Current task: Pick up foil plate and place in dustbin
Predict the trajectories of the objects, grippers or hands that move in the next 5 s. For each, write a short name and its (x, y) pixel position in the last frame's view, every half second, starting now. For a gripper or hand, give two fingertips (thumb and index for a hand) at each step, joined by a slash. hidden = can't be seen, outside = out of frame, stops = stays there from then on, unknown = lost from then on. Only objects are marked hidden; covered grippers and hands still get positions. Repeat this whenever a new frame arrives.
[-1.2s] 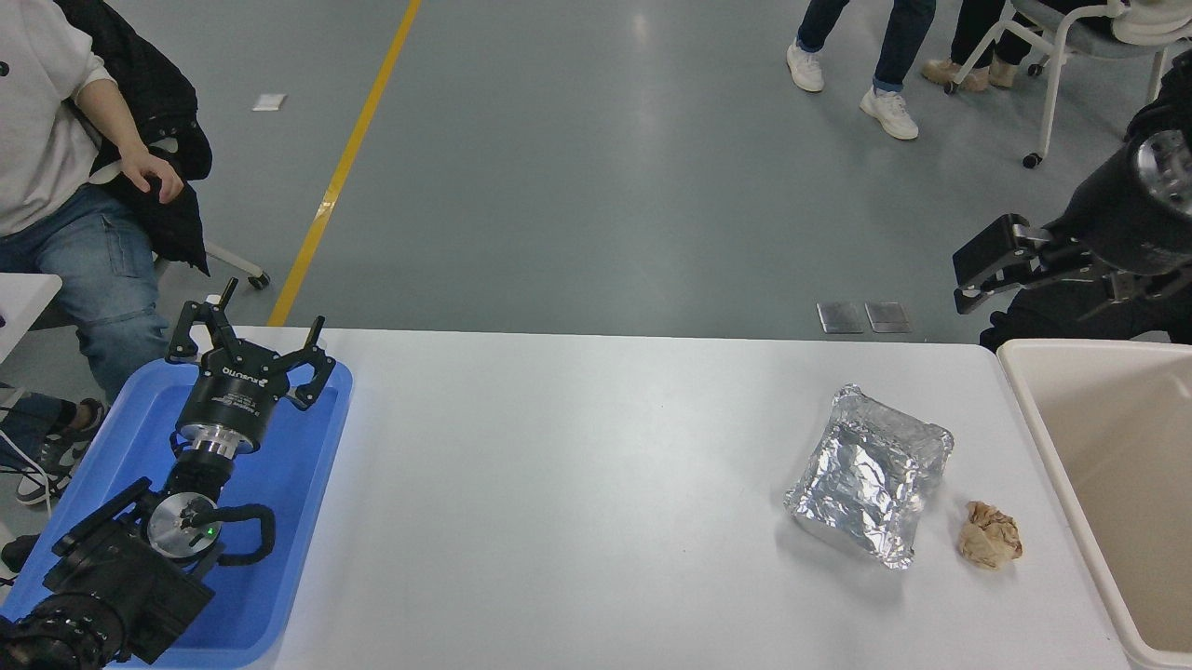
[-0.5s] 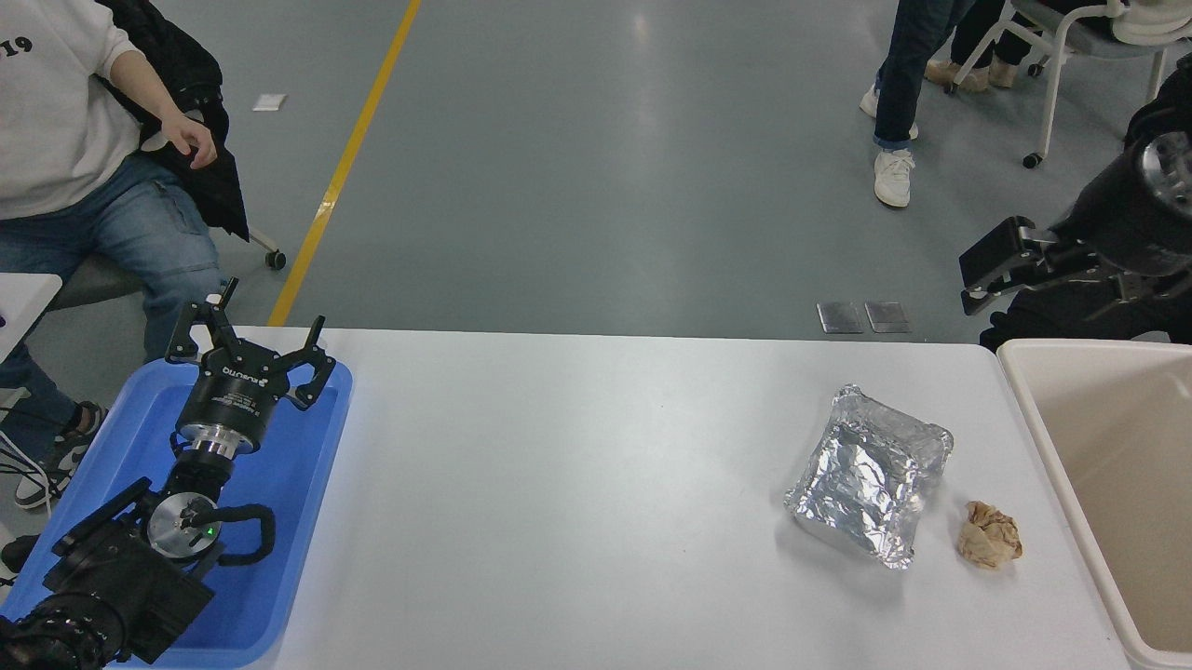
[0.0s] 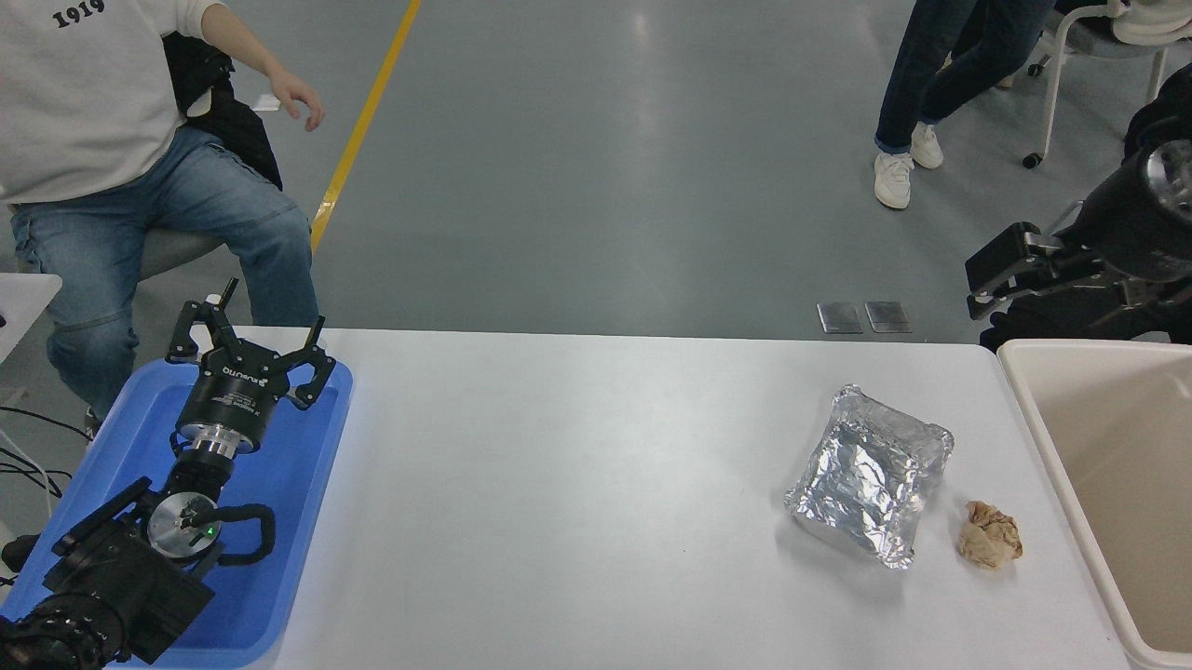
left hand: outside (91, 41)/(122, 58) (25, 0)/(43, 14) (64, 40)/(88, 64) (82, 99)/(116, 127) outside outside outside outside outside outside
right hand: (296, 115)/(311, 128) (330, 81)/(343, 91) (335, 61)/(348, 72) (283, 82)/(298, 93) (217, 119)/(233, 122) (221, 133)/(234, 129) (232, 148)/(245, 145) (237, 152)/(251, 148) (233, 141)/(246, 138) stops
robot's right gripper: (983, 313)/(1091, 318) (1008, 302)/(1117, 311) (1047, 312)/(1163, 324) (1010, 356)/(1115, 380) (975, 396)/(1062, 443) (959, 395)/(1028, 449) (933, 425)/(997, 477) (911, 462)/(968, 509) (903, 471)/(948, 511) (925, 504)/(926, 505) (925, 491)/(925, 491)

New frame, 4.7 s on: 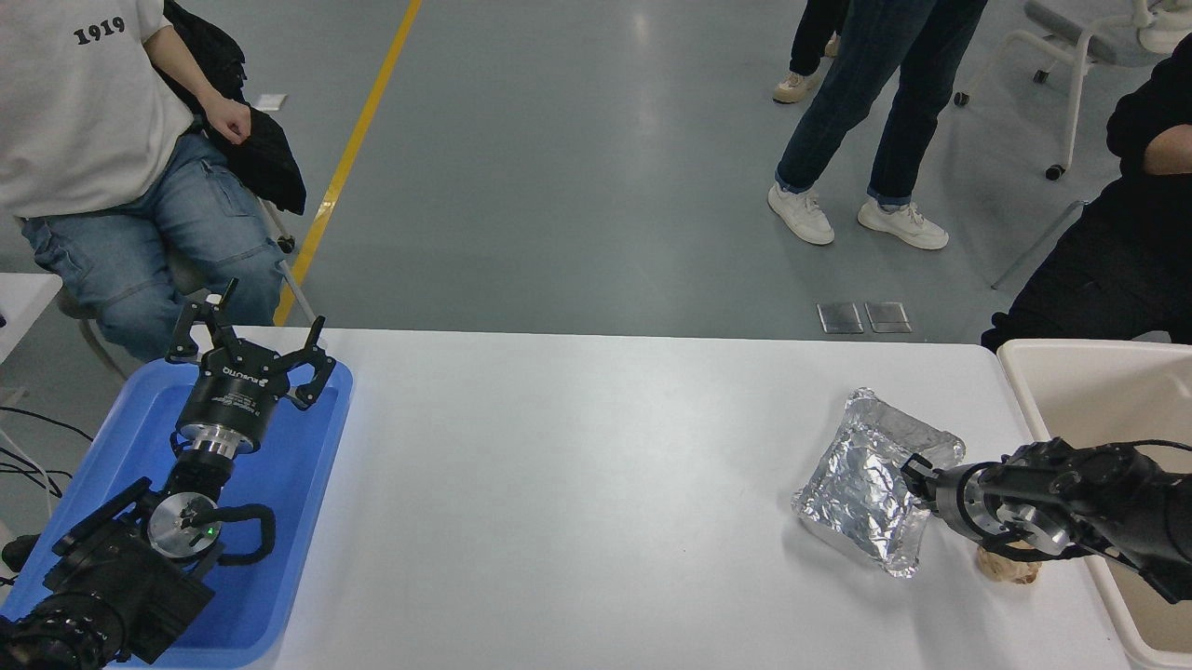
foil plate: (877, 482) (883, 447) (948, 316) (997, 234) (1008, 223) (1011, 225) (1013, 229) (1151, 280) (1190, 380) (1190, 461) hidden
robot's right gripper: (925, 506)/(925, 506) (940, 460)/(940, 460) (1005, 336)/(1005, 336) (1059, 240)/(1059, 240) (1072, 227)/(1072, 227) (1073, 231)/(1073, 231) (1083, 236)/(1083, 236) outside outside outside outside

